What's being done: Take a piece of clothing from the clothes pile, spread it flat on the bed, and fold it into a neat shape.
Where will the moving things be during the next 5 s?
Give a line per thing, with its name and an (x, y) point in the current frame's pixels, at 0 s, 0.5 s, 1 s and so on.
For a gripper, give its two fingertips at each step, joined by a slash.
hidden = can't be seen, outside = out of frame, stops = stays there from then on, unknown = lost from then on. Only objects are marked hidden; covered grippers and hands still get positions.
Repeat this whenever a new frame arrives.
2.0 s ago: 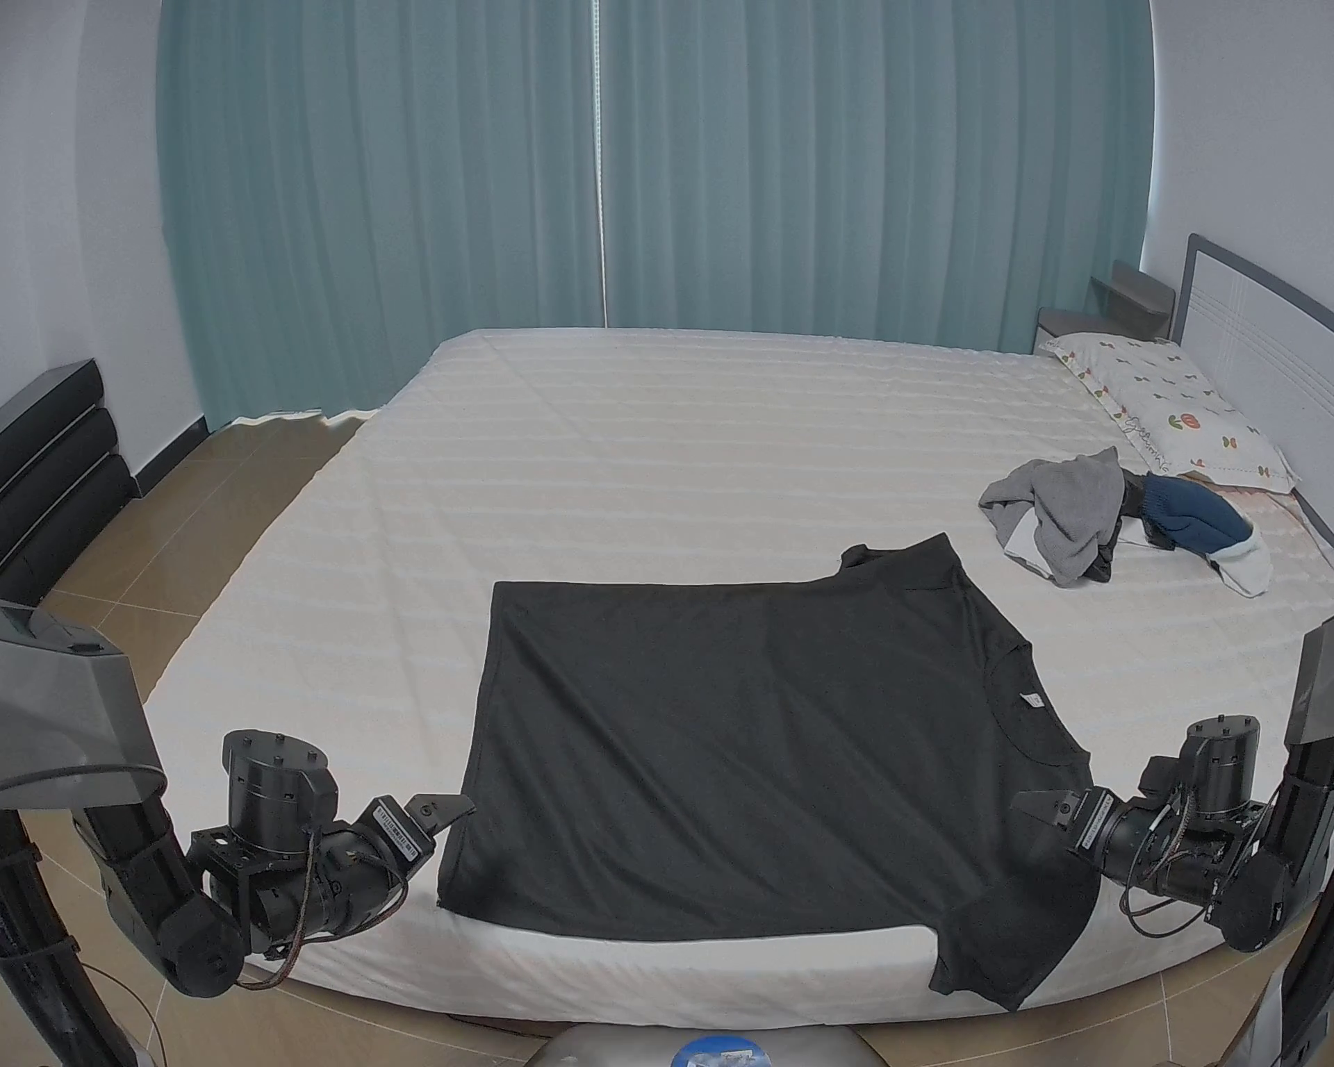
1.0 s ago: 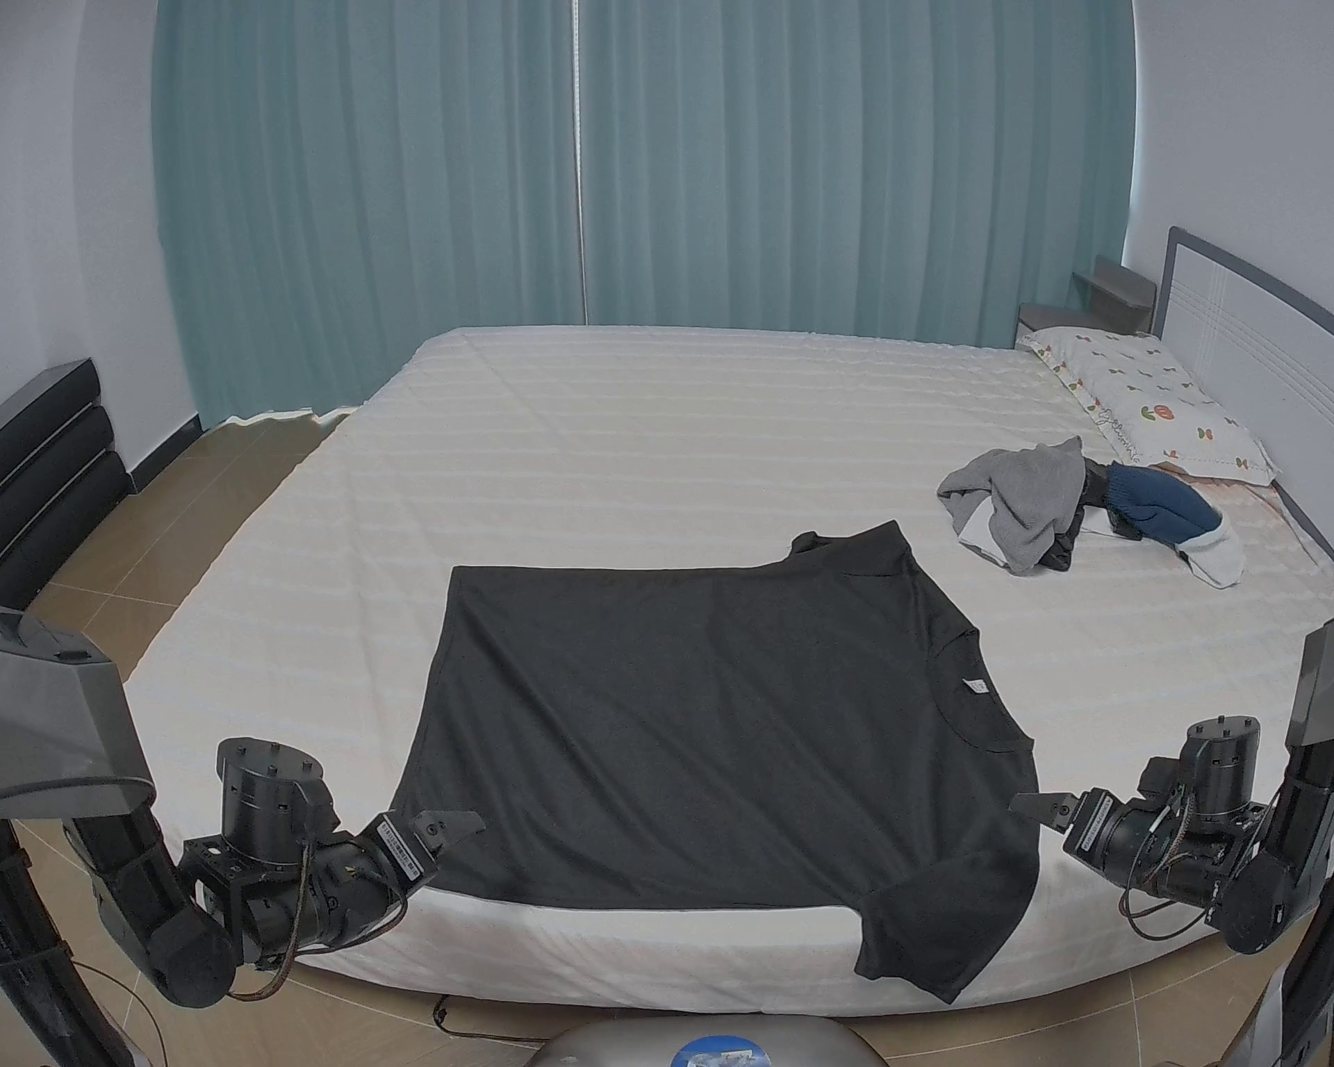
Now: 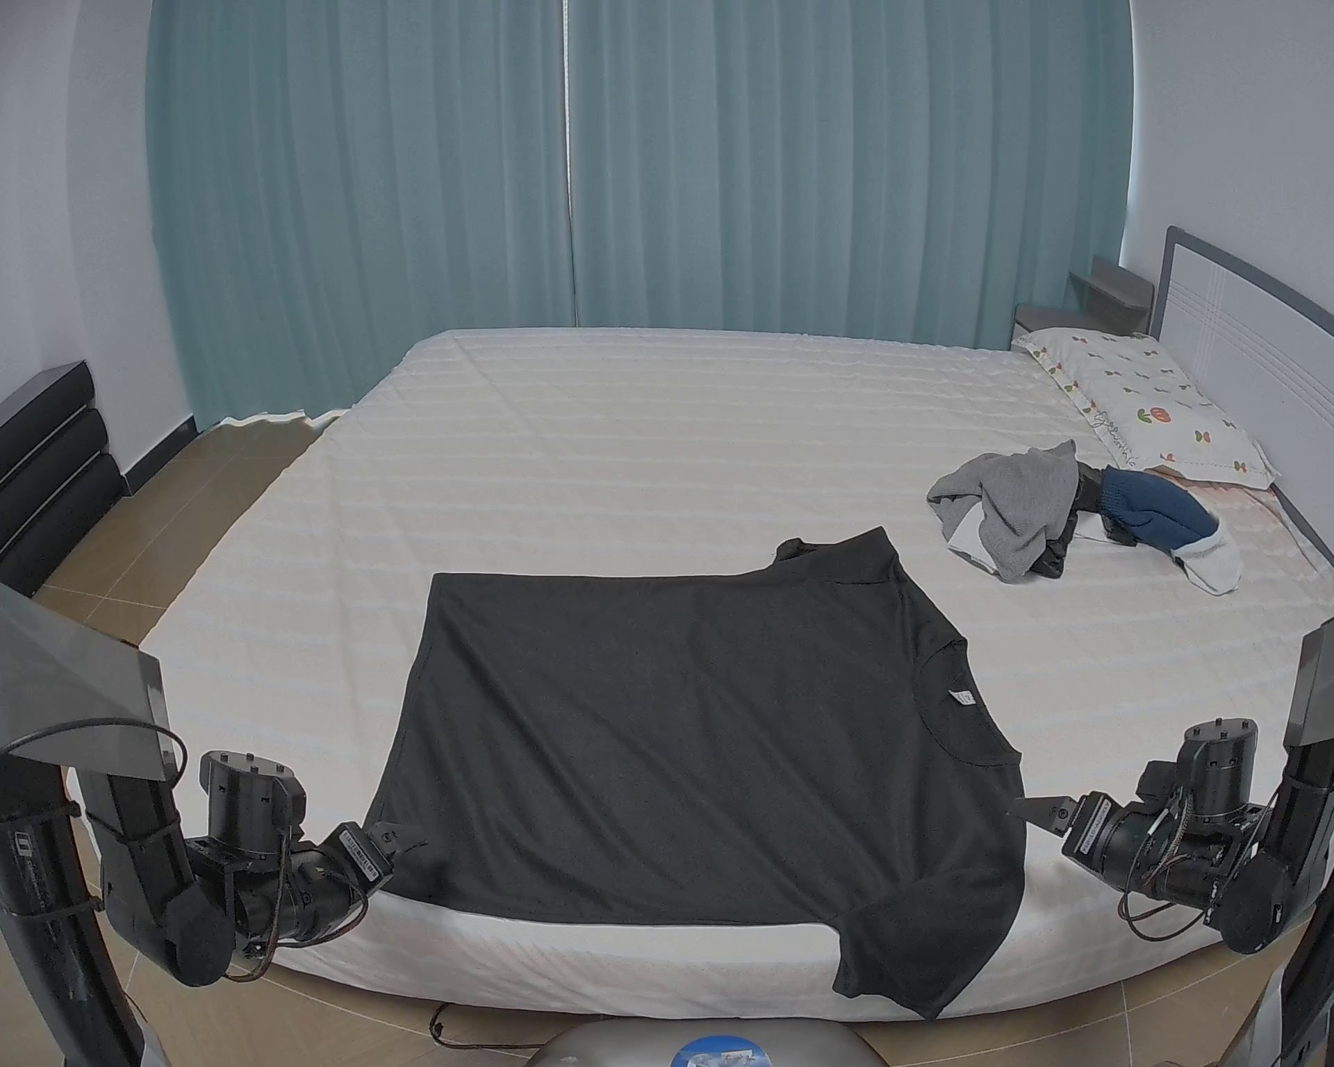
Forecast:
robot's left gripper: (358, 895)/(419, 840) (363, 882)/(413, 837) (368, 897)/(372, 894) (354, 903)/(359, 900) (347, 907)/(351, 905) (349, 908)/(354, 906) (350, 908)/(354, 905) (351, 909)/(355, 907) (352, 914)/(356, 912) (358, 925)/(363, 923) (339, 941)/(393, 915)
robot's right gripper: (1018, 797)/(1072, 837) (1017, 796)/(1072, 835) (1017, 796)/(1072, 835) (1018, 795)/(1072, 835) (1012, 811)/(1068, 849) (983, 835)/(1040, 869) (1013, 854)/(1016, 856) (1038, 848)/(1041, 850) (1057, 858)/(1060, 860) (1067, 867)/(1071, 868) (1064, 866)/(1068, 867)

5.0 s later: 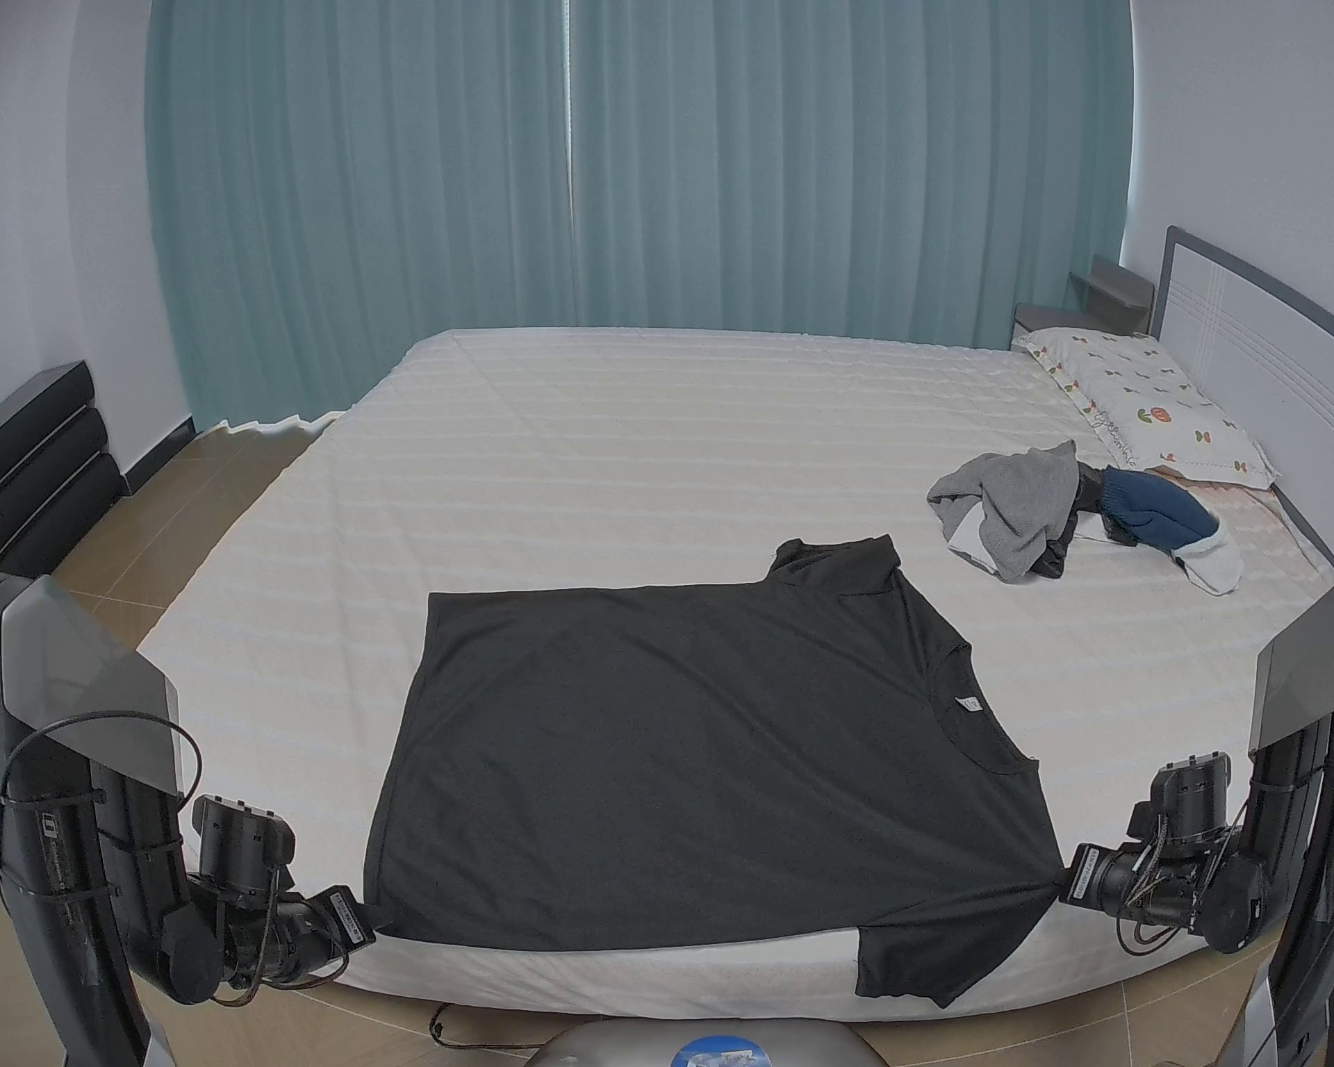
robot's left gripper: (339, 941)/(393, 915) (353, 921)/(429, 904) (362, 908)/(436, 915) (378, 917)/(450, 930) (395, 922)/(400, 923) (391, 912)/(395, 912) (383, 890)/(386, 889) stops
robot's right gripper: (1064, 866)/(1068, 867) (1058, 853)/(1062, 854) (1054, 851)/(1057, 853) (1051, 849)/(1055, 851) (1051, 849)/(1055, 850) (1048, 824)/(1051, 825) (1032, 764)/(1035, 766) (989, 767)/(1038, 794) (986, 855)/(1036, 866) (957, 853)/(1005, 867) (988, 872)/(991, 873)

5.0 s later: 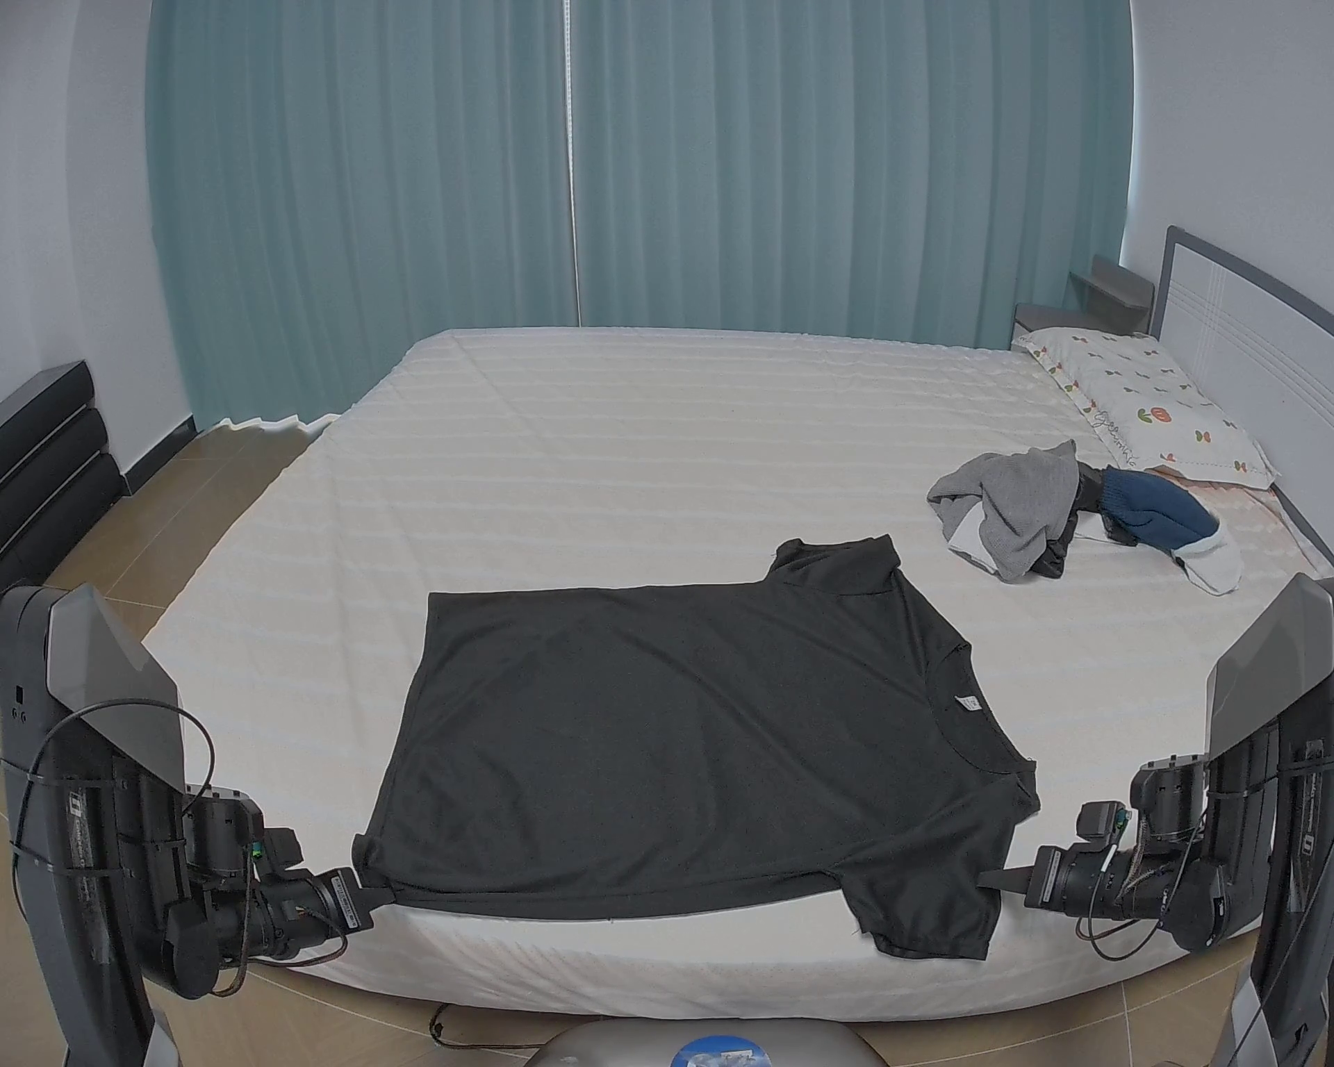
black T-shirt: (702, 750) (709, 757) (710, 765) (712, 773) (714, 784) (712, 806) (712, 821) (714, 798) (709, 771) stops
robot's left gripper: (386, 897)/(390, 896) (384, 896)/(387, 895) (370, 901)/(374, 900) (363, 908)/(368, 907) (366, 938)/(371, 938) (352, 974)/(357, 974) (343, 985)/(348, 987) (342, 895)/(347, 894) (352, 847)/(356, 847) (346, 834)/(350, 834) (358, 815)/(363, 814)
robot's right gripper: (988, 872)/(991, 873) (1017, 893)/(1019, 894) (1033, 918)/(1036, 918) (1050, 942)/(1053, 942) (1058, 959)/(1062, 959) (1066, 982)/(1070, 982) (1077, 987)/(1081, 985) (1080, 896)/(1083, 895) (1076, 820)/(1080, 820) (1068, 822)/(1071, 822) (1061, 813)/(1064, 813)

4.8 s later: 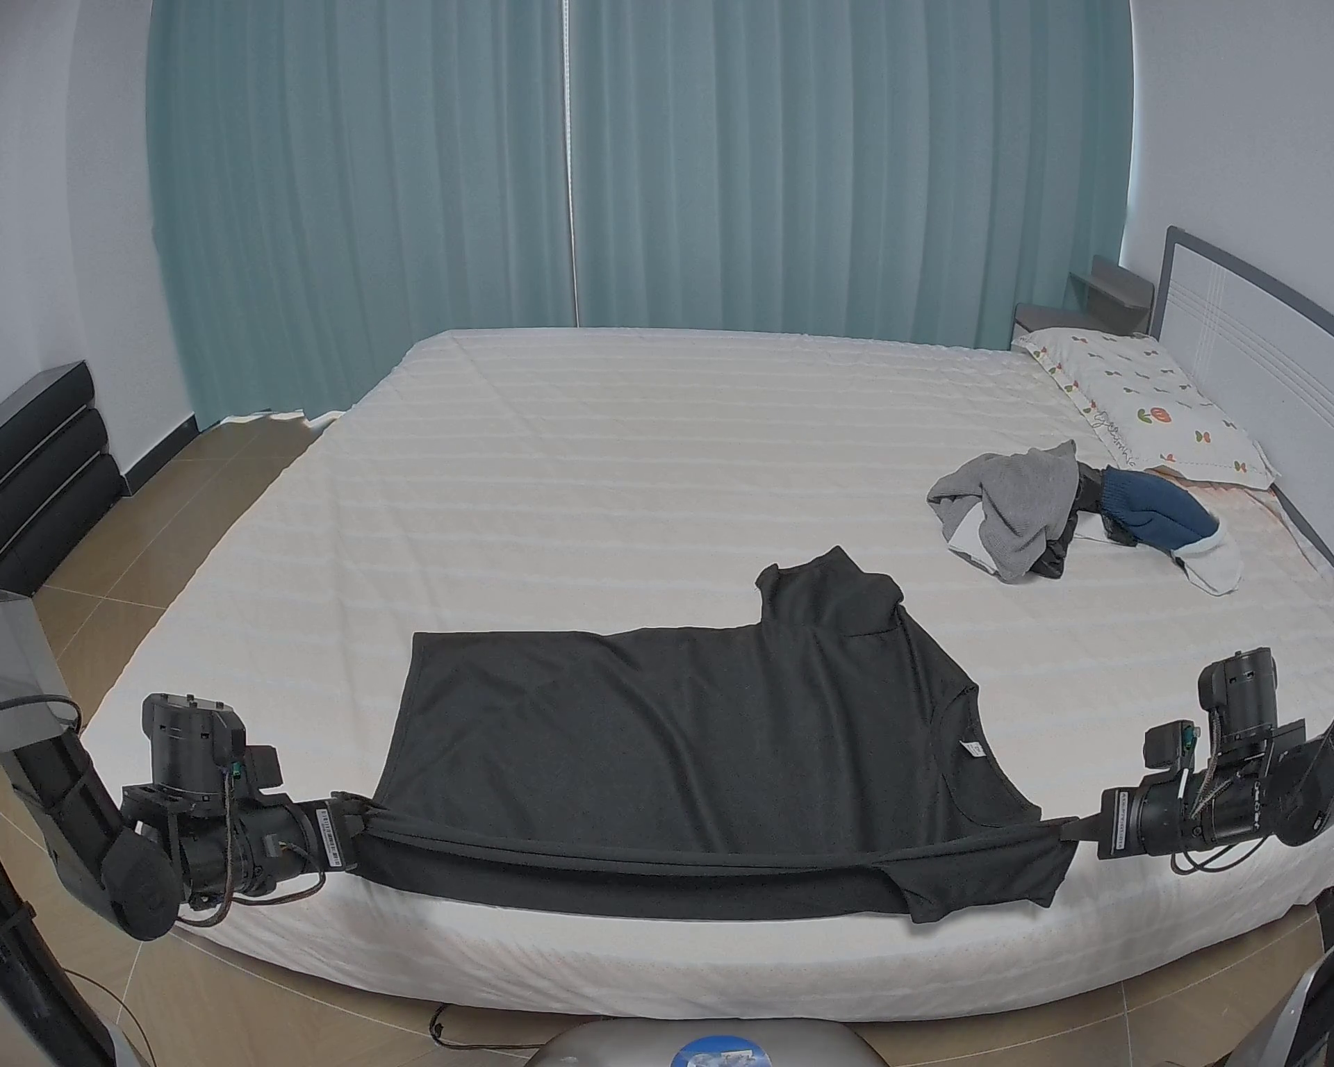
robot's left gripper: (354, 822)/(359, 822) (366, 805)/(370, 804) (368, 811)/(372, 810) (368, 805)/(373, 805) (384, 787)/(388, 787) (365, 789)/(427, 777) (351, 788)/(427, 756) (372, 860)/(430, 798) (381, 862)/(431, 794) (382, 873)/(433, 806) (382, 876)/(434, 809)
robot's right gripper: (1067, 821)/(1071, 821) (1046, 791)/(1049, 791) (1046, 757)/(1050, 757) (1046, 757)/(1050, 757) (1019, 754)/(1023, 754) (990, 754)/(1028, 763) (973, 739)/(1033, 790) (937, 787)/(995, 848) (920, 773)/(970, 846) (914, 781)/(964, 853) (908, 780)/(959, 852)

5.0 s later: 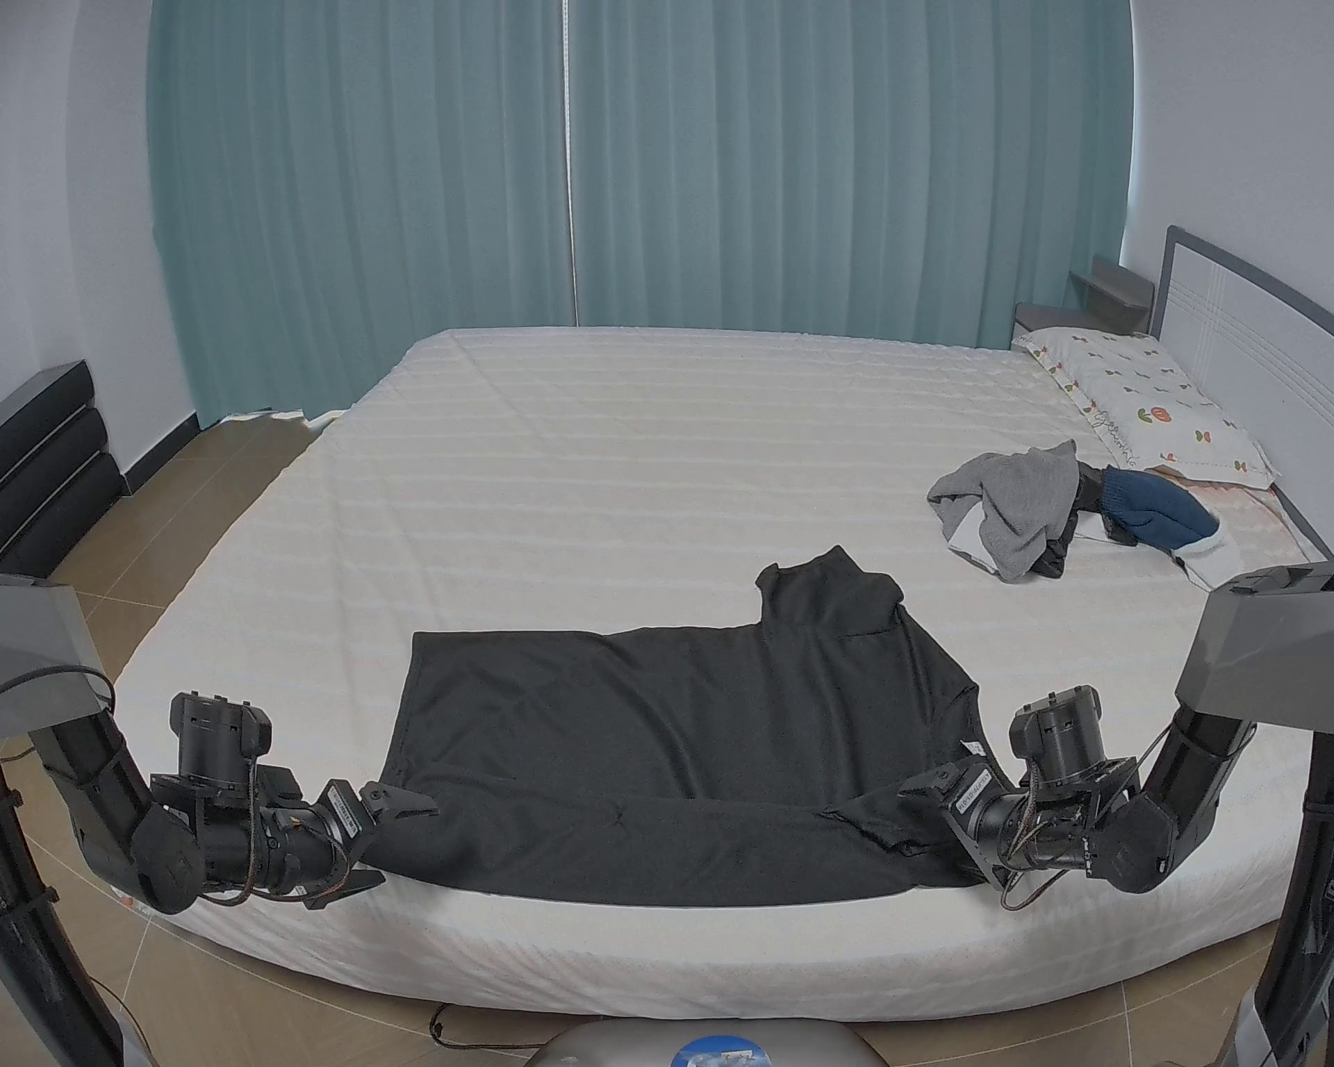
black T-shirt: (702, 761) (702, 761) (702, 761) (702, 761) (702, 761) (702, 761) (702, 761) (707, 761) (724, 766) (731, 793) (734, 813)
robot's left gripper: (382, 876)/(434, 809) (382, 876)/(434, 810) (383, 879)/(435, 814) (383, 880)/(435, 815) (384, 882)/(436, 817) (384, 881)/(436, 816) (381, 869)/(432, 803) (373, 854)/(419, 782) (374, 856)/(419, 785) (373, 850)/(419, 778) (380, 802)/(437, 744)
robot's right gripper: (908, 780)/(959, 852) (936, 816)/(941, 824) (943, 814)/(945, 818) (952, 824)/(955, 828) (937, 832)/(978, 872) (950, 772)/(1006, 834) (946, 728)/(994, 796) (962, 728)/(1002, 802) stops

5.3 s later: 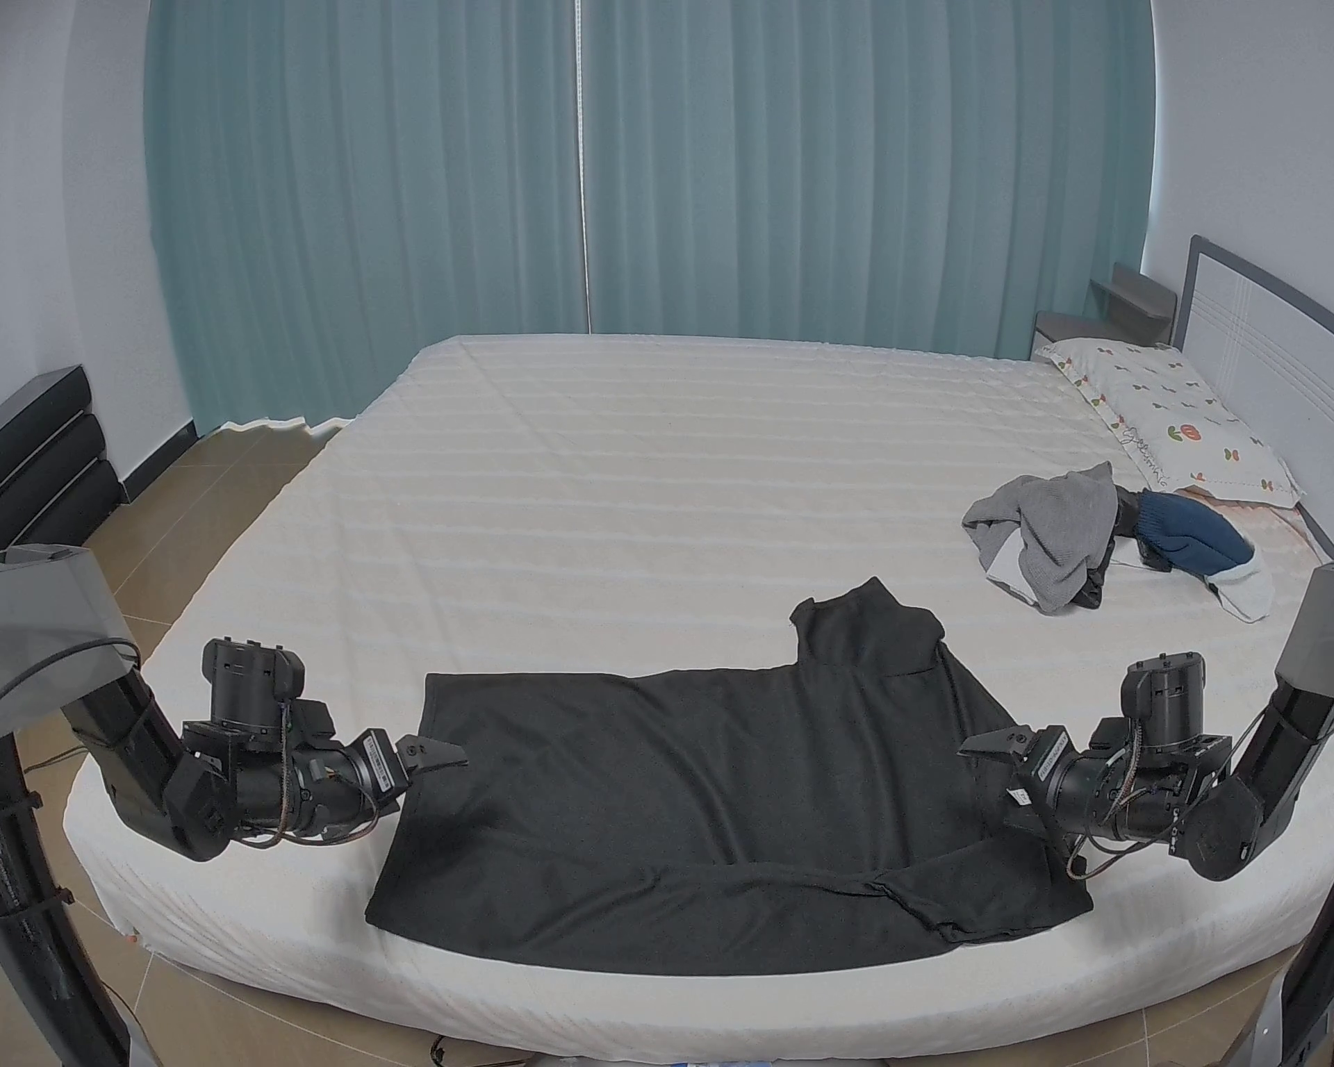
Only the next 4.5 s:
robot's left gripper: (398, 808)/(463, 763) (398, 830)/(469, 790) (427, 820)/(440, 813) (415, 821)/(419, 819) (404, 820)/(408, 817) (402, 821)/(406, 819) (403, 821)/(407, 819) (402, 822)/(407, 819) (400, 824)/(404, 822) (379, 825)/(384, 824)
robot's right gripper: (969, 739)/(1010, 810) (969, 744)/(1012, 812) (974, 742)/(1016, 811) (996, 736)/(1039, 800) (1000, 777)/(1052, 808) (998, 803)/(1048, 826) (996, 813)/(1048, 827) (996, 822)/(1037, 831) (1029, 808)/(1032, 809) (1040, 771)/(1043, 772)

